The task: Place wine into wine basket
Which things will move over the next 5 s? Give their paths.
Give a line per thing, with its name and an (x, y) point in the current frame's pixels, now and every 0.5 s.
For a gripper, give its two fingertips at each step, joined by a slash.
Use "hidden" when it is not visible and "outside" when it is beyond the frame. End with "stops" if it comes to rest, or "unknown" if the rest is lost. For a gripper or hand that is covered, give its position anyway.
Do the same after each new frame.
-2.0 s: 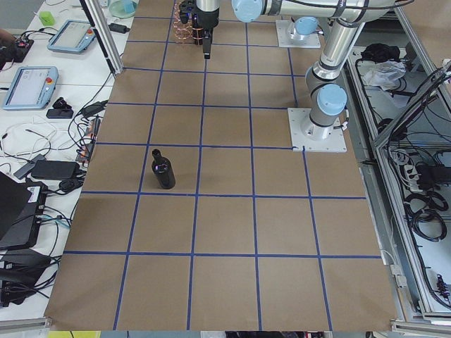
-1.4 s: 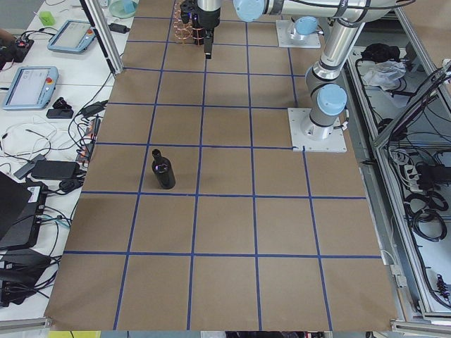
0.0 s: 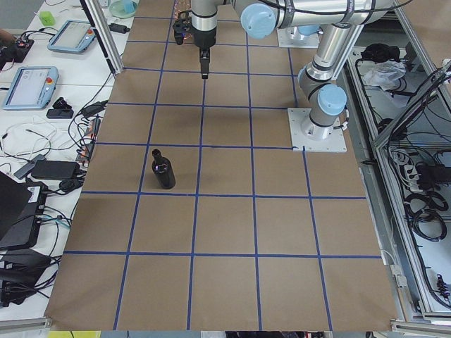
robot's left gripper: (205, 76)/(205, 60) (199, 112)/(200, 93) (173, 136)/(177, 117) (160, 153)/(165, 134) (155, 159)/(160, 140) (155, 162)/(159, 144) (156, 164)/(160, 149) (157, 165)/(160, 151) (158, 164)/(160, 154) stops

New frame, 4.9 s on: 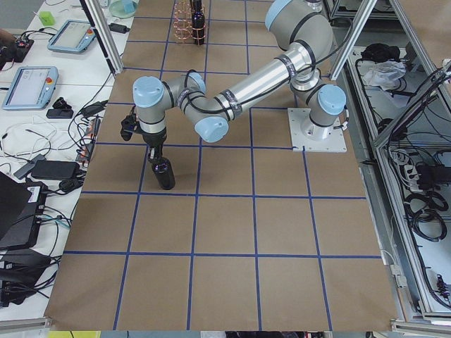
dark wine bottle: (163, 172) (166, 152) (179, 122) (193, 92) (207, 80) (215, 80) (217, 82) (219, 83) stops
robot's left gripper: (158, 162)/(160, 155) (159, 144)/(160, 137) (167, 101)/(167, 95) (187, 74)/(187, 69) (207, 65)/(207, 59) (217, 68)/(216, 63) (218, 70)/(217, 65) (218, 70)/(218, 65) (218, 71)/(218, 66) (219, 72)/(219, 66) (220, 67)/(219, 54)

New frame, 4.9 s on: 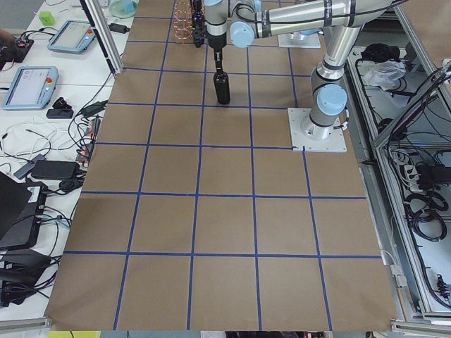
robot's left gripper: (221, 70)/(220, 59) (208, 59)/(206, 46) (199, 71)/(198, 57) (202, 83)/(200, 68) (204, 90)/(203, 74) stops
robot's right gripper: outside outside outside outside outside (205, 25)/(208, 14) (216, 50)/(220, 40) (220, 65)/(224, 53) (223, 72)/(227, 59) (225, 74)/(228, 62) (226, 71)/(227, 67)

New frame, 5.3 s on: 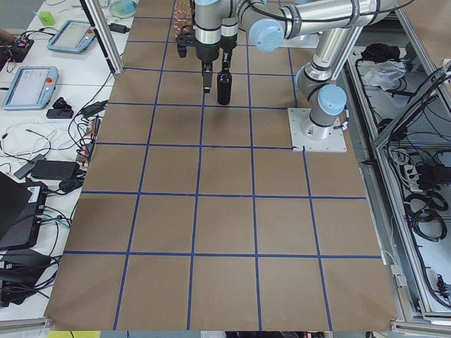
dark wine bottle: (224, 85) (227, 68) hidden hidden hidden hidden hidden hidden hidden hidden hidden
robot's right gripper: (226, 71)/(227, 67) (228, 57)/(229, 53) (233, 22)/(233, 18) outside outside outside outside outside outside outside outside

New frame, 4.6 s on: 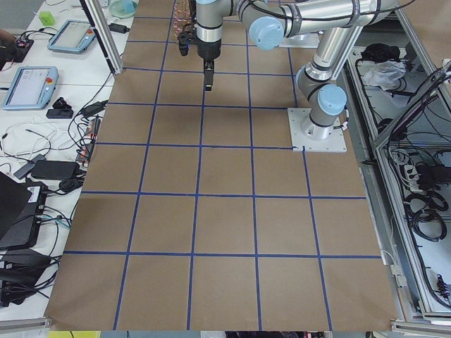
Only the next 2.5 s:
robot's left gripper: (208, 90)/(208, 74) (208, 90)/(208, 74) (208, 90)/(208, 73) (208, 87)/(208, 71) (210, 69)/(210, 54) (216, 55)/(216, 41)

